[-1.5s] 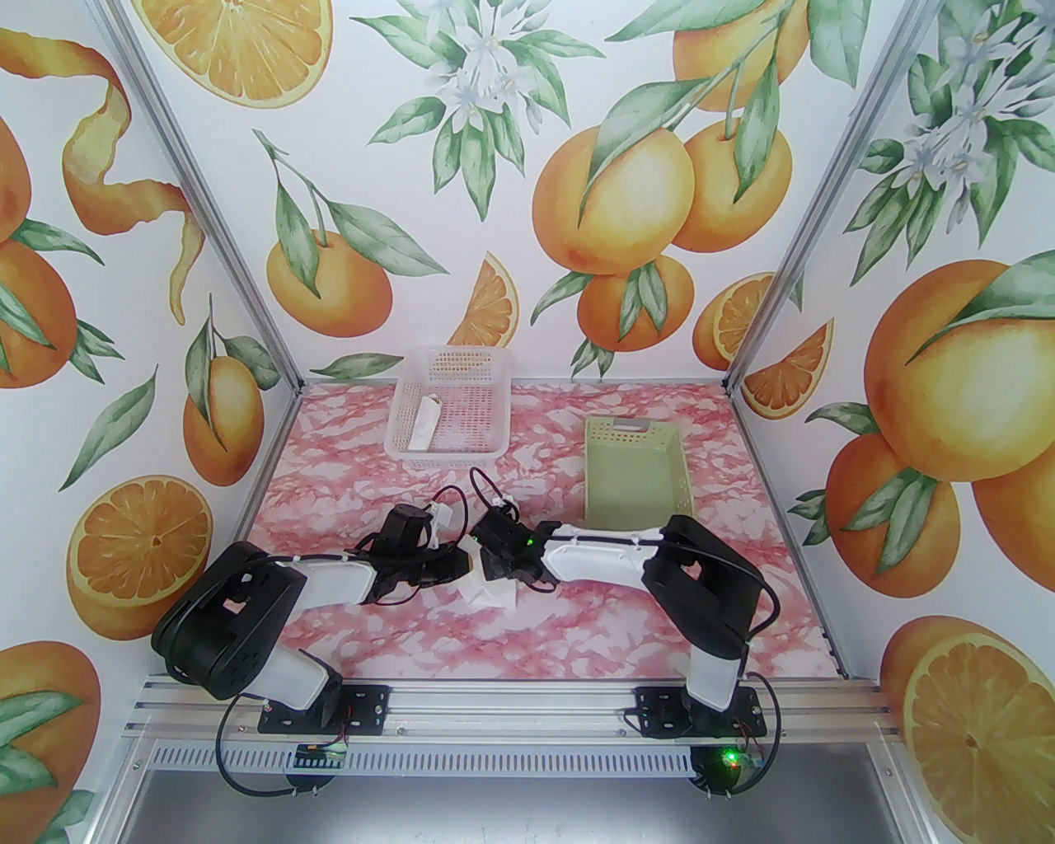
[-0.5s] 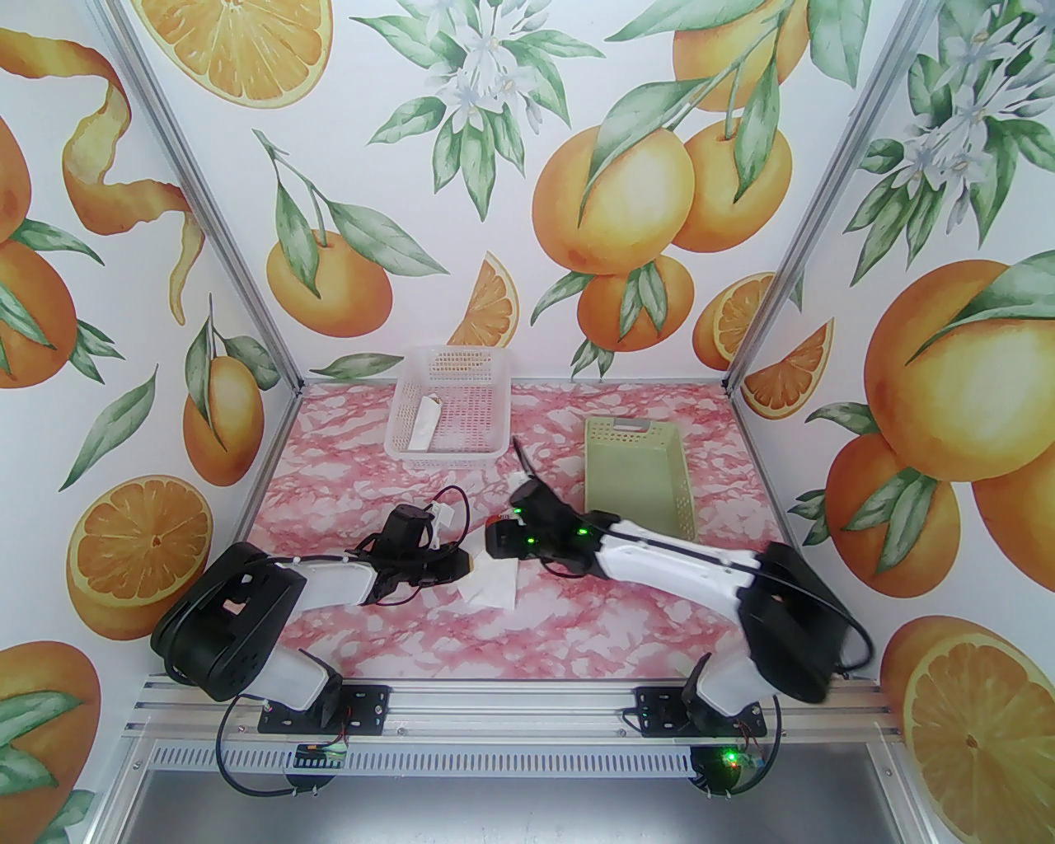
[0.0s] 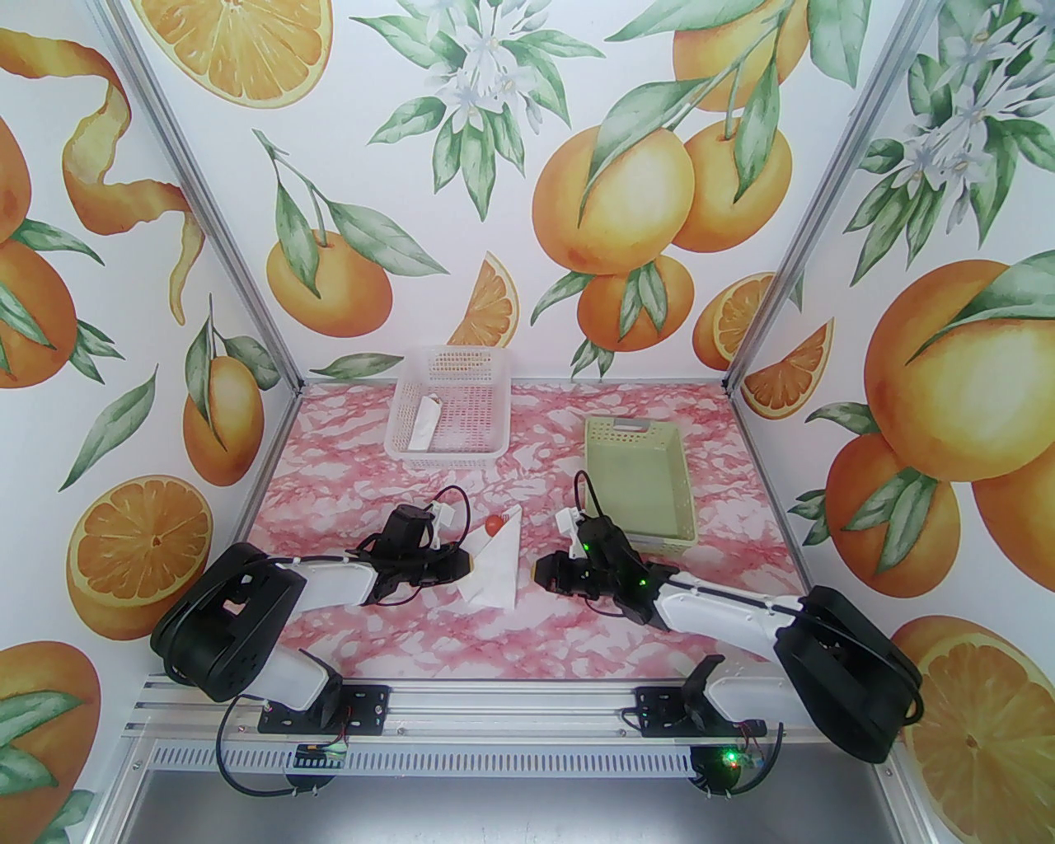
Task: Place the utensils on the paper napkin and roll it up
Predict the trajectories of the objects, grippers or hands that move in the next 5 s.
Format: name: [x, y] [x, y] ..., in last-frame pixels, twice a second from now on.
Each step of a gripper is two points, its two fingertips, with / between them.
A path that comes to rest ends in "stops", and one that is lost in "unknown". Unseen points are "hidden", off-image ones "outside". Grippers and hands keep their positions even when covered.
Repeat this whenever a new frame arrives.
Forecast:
right gripper: [536, 580]/[537, 569] [525, 590]/[527, 579] [514, 600]/[516, 589] [515, 600]/[516, 590] [519, 597]/[519, 587] [511, 590]/[513, 580] [509, 590]/[511, 582] [518, 591]/[518, 582] [517, 587]/[517, 578] [512, 580]/[513, 571] [514, 576]/[515, 566]

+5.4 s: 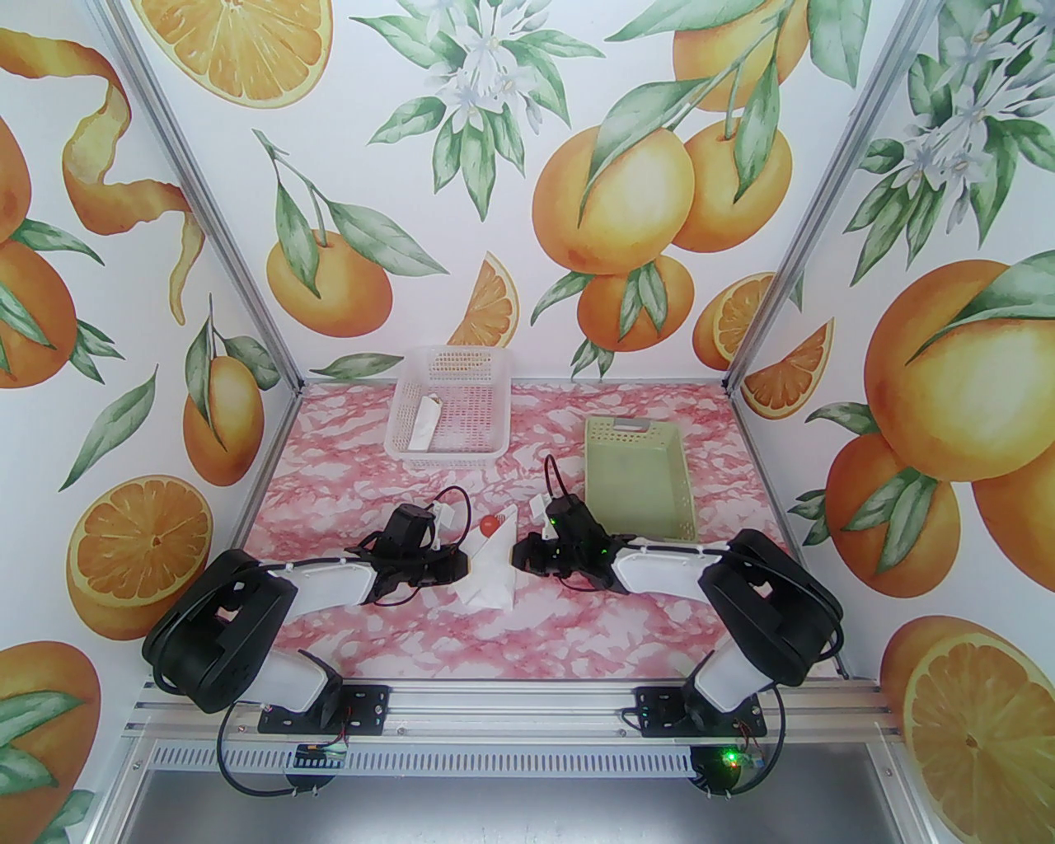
right gripper: [511, 564]/[513, 554] [511, 564]/[513, 556] [518, 564]/[519, 554] [518, 556]/[519, 546] [513, 556]/[513, 547] [516, 554]/[518, 544] [511, 544]/[513, 534] [515, 542]/[516, 532] [514, 536]/[515, 526] [509, 528]/[511, 519] [513, 518]/[514, 508]

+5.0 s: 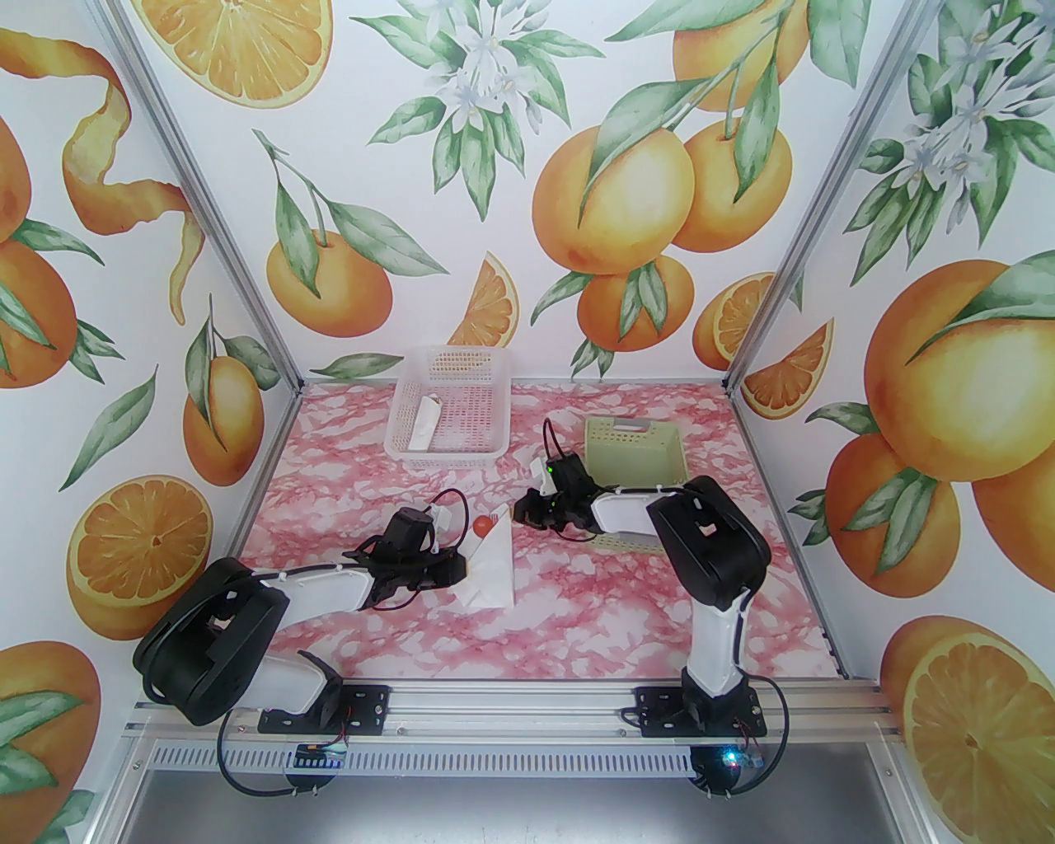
left gripper: [467, 570]/[467, 565] [467, 570]/[467, 565] [467, 570]/[467, 565] [467, 570]/[467, 565] [467, 570]/[467, 565] [467, 570]/[467, 565] [463, 569]/[462, 563] [453, 564]/[452, 557] [443, 560]/[441, 551] stops
right gripper: [513, 518]/[514, 508] [529, 508]/[529, 498] [519, 544]/[519, 534] [514, 595]/[515, 585] [508, 600]/[509, 591] stops

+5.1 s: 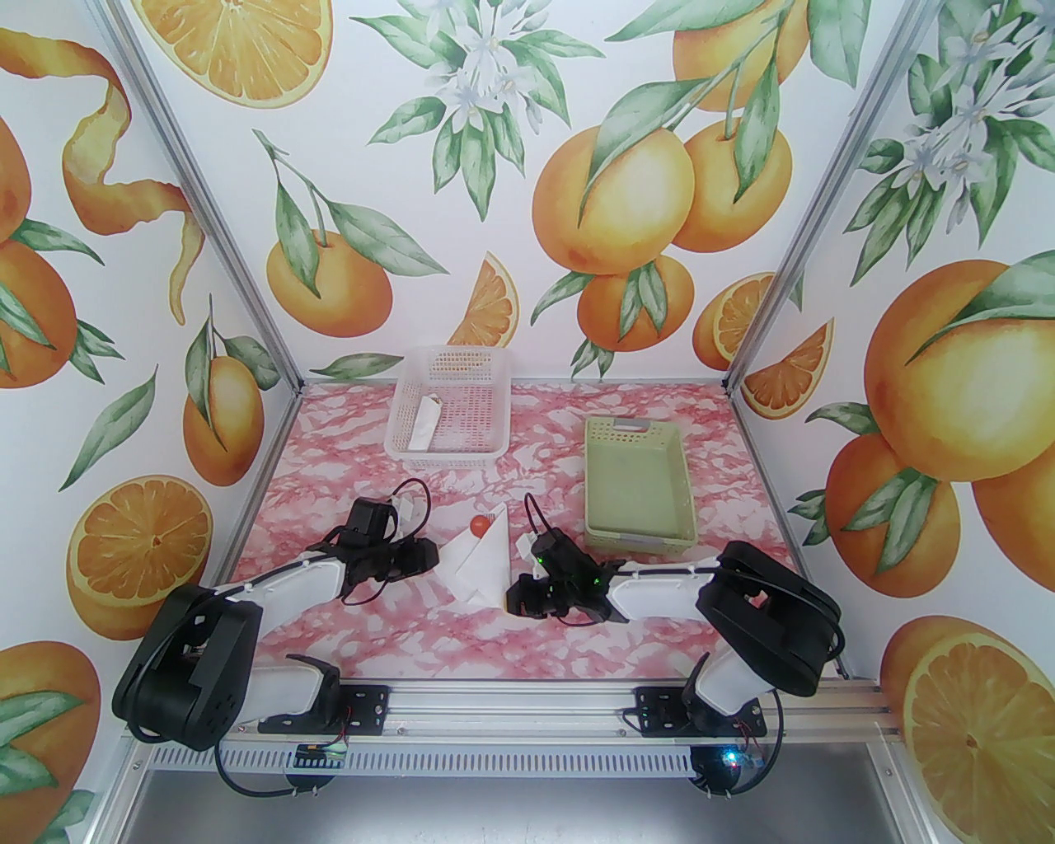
white paper napkin: [478, 562] [478, 562] [479, 562] [482, 561] [485, 560] [489, 560] [492, 559] [496, 559] stops
left gripper: [438, 562]/[437, 552] [448, 557]/[447, 552] [449, 555]/[448, 550] [457, 553]/[455, 548] [471, 551]/[469, 546] [486, 549]/[485, 544] [501, 548]/[501, 543] [509, 545]/[509, 540] [515, 545]/[515, 540] stops
right gripper: [504, 603]/[504, 597] [504, 603]/[504, 597] [504, 603]/[504, 597] [504, 603]/[504, 597] [504, 603]/[504, 597] [503, 603]/[503, 597] [503, 603]/[503, 597] [502, 603]/[502, 597] [501, 603]/[501, 597] [502, 605]/[504, 594] [518, 591]/[521, 574]

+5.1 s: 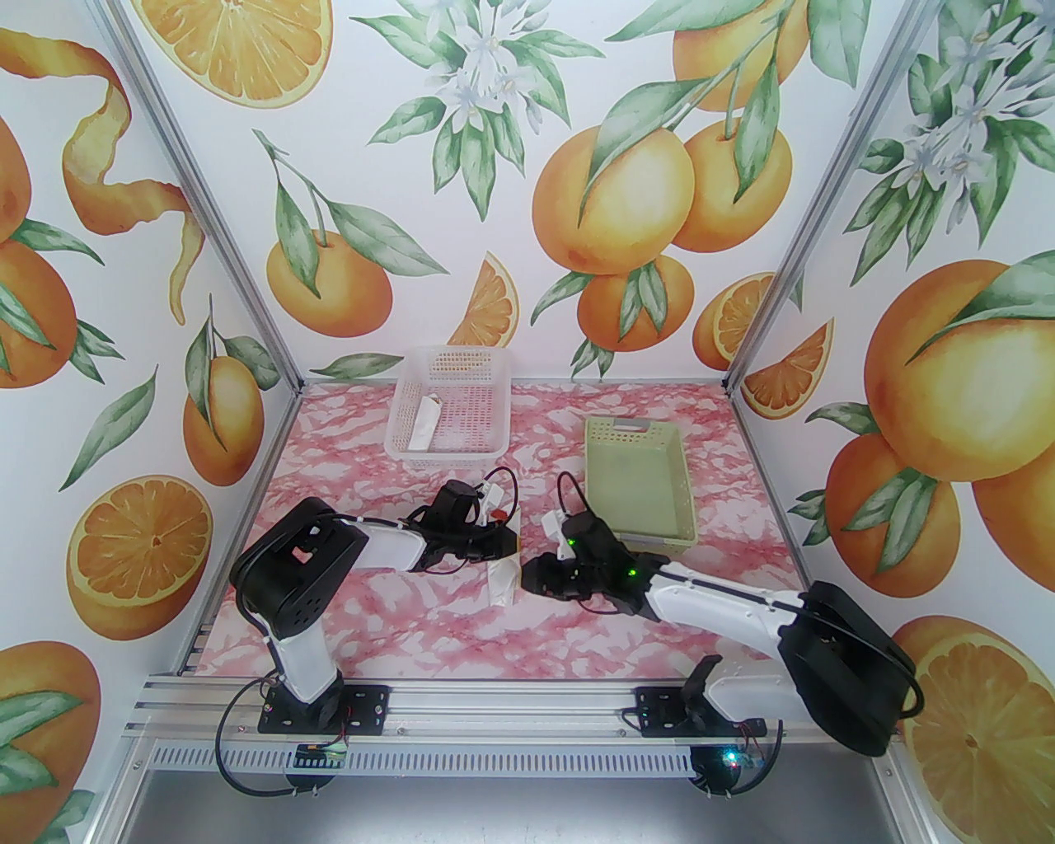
left gripper: [519, 546]/[519, 541] [519, 546]/[519, 541] [519, 546]/[519, 541] [519, 546]/[519, 541] [518, 546]/[518, 540] [512, 541]/[512, 531] [500, 538]/[499, 523] [490, 552]/[488, 534] [495, 557]/[493, 540] stops
right gripper: [523, 587]/[526, 569] [514, 578]/[521, 557] [505, 577]/[516, 555] [500, 577]/[513, 555] stops

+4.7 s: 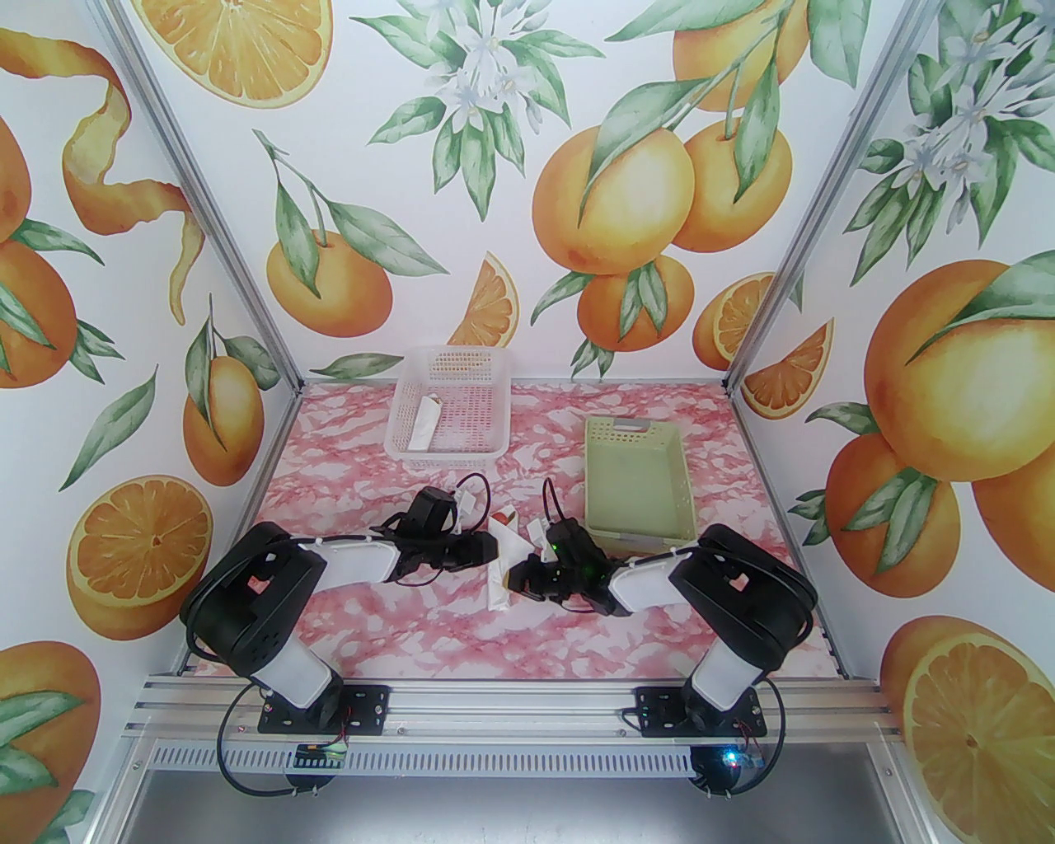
white paper napkin: [506, 557] [509, 557] [512, 557] [513, 556] [510, 538] [498, 480] [487, 432] [483, 424] [484, 423] [489, 421] [492, 432]
orange plastic spoon: [503, 554] [507, 555] [510, 556] [512, 554] [505, 535] [490, 482] [477, 437] [475, 430] [475, 428] [479, 426] [483, 435]
left gripper: [498, 556]/[496, 541] [505, 555]/[505, 544] [512, 555]/[512, 548] [512, 555]/[512, 550] [505, 537]/[505, 532] [492, 487]/[489, 481] [481, 445]/[476, 438] [478, 437]/[473, 430] [479, 435]/[474, 428] [483, 434]/[477, 426] [484, 443]/[474, 431]
right gripper: [503, 585]/[506, 575] [503, 585]/[507, 572] [503, 585]/[508, 570] [503, 583]/[510, 567] [505, 568]/[513, 552] [507, 530]/[522, 514] [503, 498]/[525, 481] [478, 492]/[506, 467] [479, 487]/[499, 470] [491, 483]/[500, 475] [496, 490]/[504, 483]

